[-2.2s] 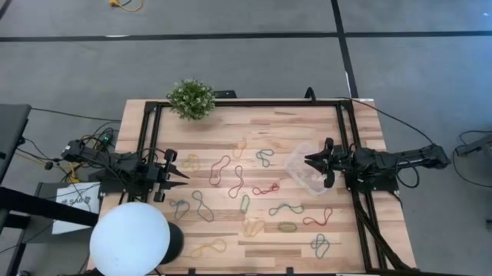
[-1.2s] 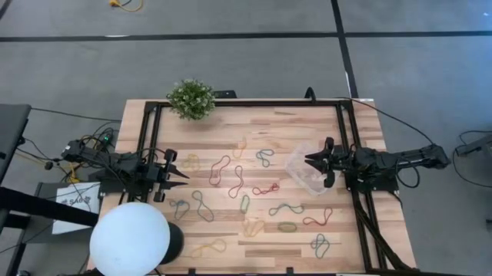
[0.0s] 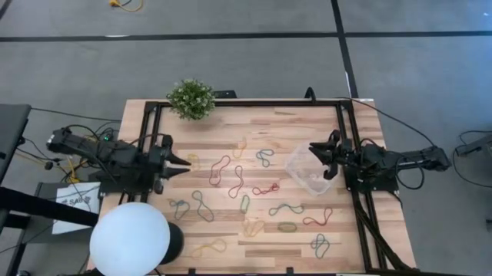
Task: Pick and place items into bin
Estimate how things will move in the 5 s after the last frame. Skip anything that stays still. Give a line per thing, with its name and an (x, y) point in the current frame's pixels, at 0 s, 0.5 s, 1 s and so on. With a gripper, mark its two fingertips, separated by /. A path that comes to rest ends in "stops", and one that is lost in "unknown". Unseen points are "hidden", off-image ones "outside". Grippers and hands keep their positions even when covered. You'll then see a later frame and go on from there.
small twisted red rubber band: (266, 189) (266, 189) (266, 189) (266, 190) (265, 190) (268, 189) (287, 183) (305, 171) hidden hidden (301, 167)
robot's left gripper: (193, 164)/(192, 168) (213, 157)/(213, 161) (219, 151)/(220, 156) (219, 154)/(220, 158) stops
robot's right gripper: (309, 147)/(309, 144) (308, 155)/(308, 150) (291, 177)/(290, 172) (277, 189)/(276, 184) (273, 191)/(272, 187) (275, 186)/(275, 185) (298, 160)/(298, 160) (307, 167)/(307, 166) (307, 168)/(308, 164) (311, 167)/(312, 162) (333, 206)/(333, 202)

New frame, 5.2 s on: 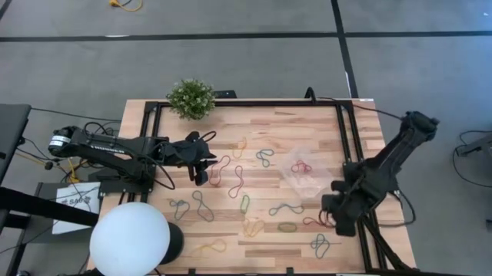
bent red rubber band: (318, 219) (318, 219) (318, 219) (318, 219) (318, 219) (318, 219) hidden (316, 166) hidden hidden hidden
robot's right gripper: (332, 217)/(332, 213) (327, 222)/(326, 219) (327, 226)/(326, 222) (322, 230)/(321, 226) (322, 227)/(322, 224) (320, 224)/(320, 224) (321, 193)/(321, 193) (312, 155)/(312, 155) (305, 156)/(305, 156) (299, 157)/(299, 157) (299, 158)/(300, 155)

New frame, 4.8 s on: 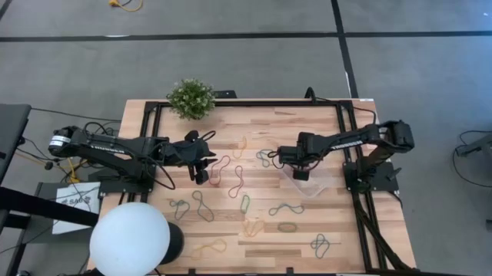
long red rubber band: (219, 169) (219, 169) (219, 169) (219, 169) (219, 169) (219, 169) (225, 167) (240, 160) stops
robot's left gripper: (216, 155)/(218, 159) (217, 154)/(218, 157) (214, 147)/(216, 150) (221, 162)/(223, 165) (226, 161)/(228, 163) (225, 163)/(228, 166) (226, 164)/(226, 164) (243, 149)/(243, 149) (241, 151)/(241, 151) (242, 154)/(242, 154) (239, 156)/(239, 156)
robot's right gripper: (300, 158)/(300, 156) (296, 159)/(296, 154) (299, 179)/(298, 176) (293, 158)/(293, 157) (291, 154)/(291, 153) (286, 159)/(285, 158) (284, 158)/(284, 156) (273, 159)/(273, 155) (252, 157)/(252, 149) (240, 158)/(240, 150) (238, 154)/(239, 152)

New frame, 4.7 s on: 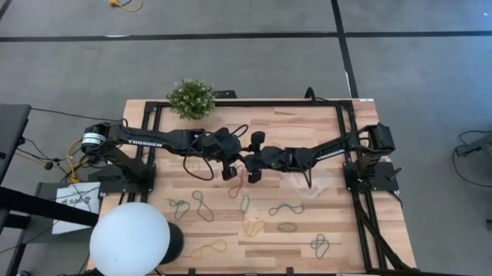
long red rubber band: (238, 162) (238, 160) (261, 155) (288, 159) (305, 162) hidden hidden hidden hidden (291, 169) (291, 169)
robot's left gripper: (242, 157)/(242, 157) (239, 156)/(239, 156) (233, 145)/(235, 149) (233, 145)/(235, 149) (233, 145)/(235, 149) (233, 145)/(235, 149) (233, 145)/(235, 149) (233, 147)/(235, 151) (236, 173)/(237, 177) (239, 180)/(240, 184) (238, 184)/(238, 188)
robot's right gripper: (237, 156)/(238, 149) (241, 152)/(241, 151) (261, 145)/(261, 145) (299, 151)/(299, 151) (309, 150)/(309, 150) (296, 163)/(296, 161) (292, 160)/(292, 155) (298, 145)/(298, 139) (295, 158)/(295, 151) (291, 165)/(291, 159) (290, 168)/(289, 162)

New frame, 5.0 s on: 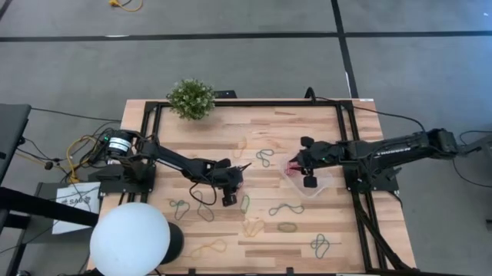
figure-eight red rubber band: (237, 182) (238, 182) (243, 179) (254, 171) (257, 170) (258, 170) (273, 164) (292, 157) (298, 157) (296, 161) (293, 165)
robot's left gripper: (238, 184)/(238, 188) (236, 183)/(237, 185) (249, 177)/(249, 177) (261, 168)/(261, 168) (260, 166)/(260, 166) (255, 163)/(255, 163) (254, 160)/(254, 164) (251, 158)/(252, 163) (251, 159)/(252, 165) (251, 159)/(252, 165) (243, 152)/(244, 158)
robot's right gripper: (290, 168)/(289, 162) (287, 167)/(287, 161) (284, 167)/(284, 161) (270, 169)/(270, 163) (255, 173)/(255, 167) (258, 167)/(258, 167) (266, 154)/(266, 154) (296, 142)/(296, 142) (301, 148)/(301, 148) (298, 150)/(300, 147) (295, 148)/(296, 145)

